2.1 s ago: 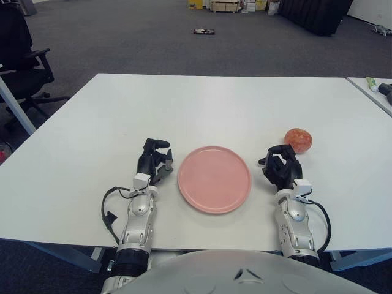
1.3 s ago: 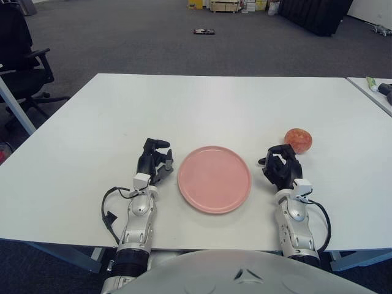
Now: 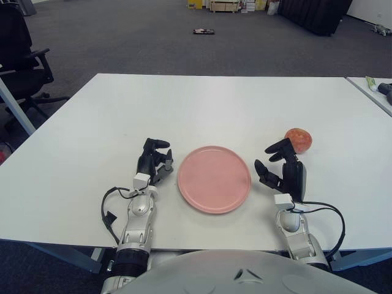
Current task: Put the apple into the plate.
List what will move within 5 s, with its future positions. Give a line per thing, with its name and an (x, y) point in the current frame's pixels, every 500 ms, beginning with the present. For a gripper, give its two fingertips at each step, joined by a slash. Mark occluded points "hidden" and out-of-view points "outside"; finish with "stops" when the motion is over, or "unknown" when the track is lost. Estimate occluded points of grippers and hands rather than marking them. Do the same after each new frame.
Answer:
red apple: (298, 141) (298, 141) (298, 141) (298, 141) (299, 141) (300, 139) (304, 137) (307, 135) (309, 135) stops
right gripper: (256, 160)/(265, 151) (257, 151)/(271, 133) (261, 146)/(284, 118) (265, 145)/(299, 106) (265, 143)/(300, 104) (270, 144)/(300, 110) (275, 141)/(306, 110) (280, 138)/(311, 110) (283, 137)/(315, 112) (287, 136)/(315, 117) (290, 134)/(309, 124)

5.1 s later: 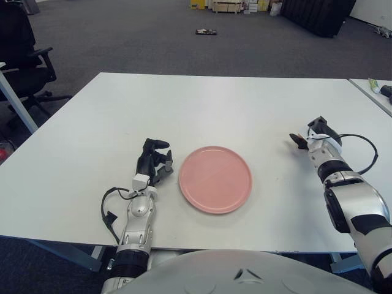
red apple: (310, 137) (308, 138) (307, 138) (303, 138) (294, 136) (286, 134) (273, 135) (257, 140) (244, 157) (238, 165) (233, 176)
right gripper: (290, 134)/(308, 125) (291, 133)/(307, 125) (293, 131)/(306, 125) (292, 130)/(302, 124) (288, 129)/(294, 121) (283, 128)/(286, 118) (272, 135)/(271, 119) (255, 147)/(251, 123) (242, 170)/(232, 143) (236, 183)/(222, 154) (232, 194)/(215, 167)

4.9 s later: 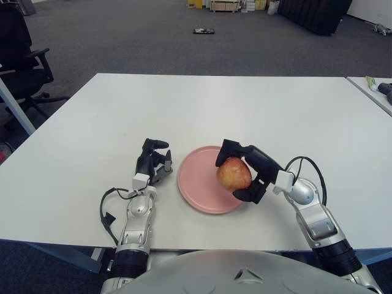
red apple: (234, 175) (230, 180) (227, 181) (225, 181) (221, 180) (211, 177) (208, 178) (215, 180) (216, 184) (218, 188) (218, 189)
right gripper: (233, 193)/(216, 165) (228, 200)/(212, 174) (222, 201)/(209, 175) (219, 201)/(206, 174) (214, 202)/(205, 170) (208, 199)/(196, 149) (209, 201)/(198, 143) (218, 196)/(210, 140) (237, 178)/(232, 140) (256, 161)/(254, 141) (271, 147)/(271, 142)

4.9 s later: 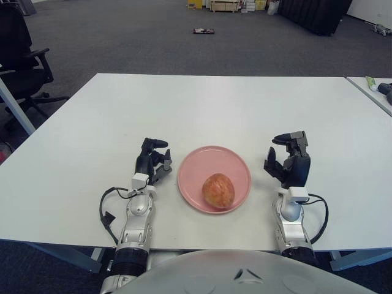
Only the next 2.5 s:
red apple: (219, 190) (214, 184) stops
right gripper: (271, 147)/(272, 141) (271, 149)/(269, 146) (271, 151)/(266, 150) (271, 151)/(266, 151) (273, 151)/(267, 151) (275, 151)/(269, 150)

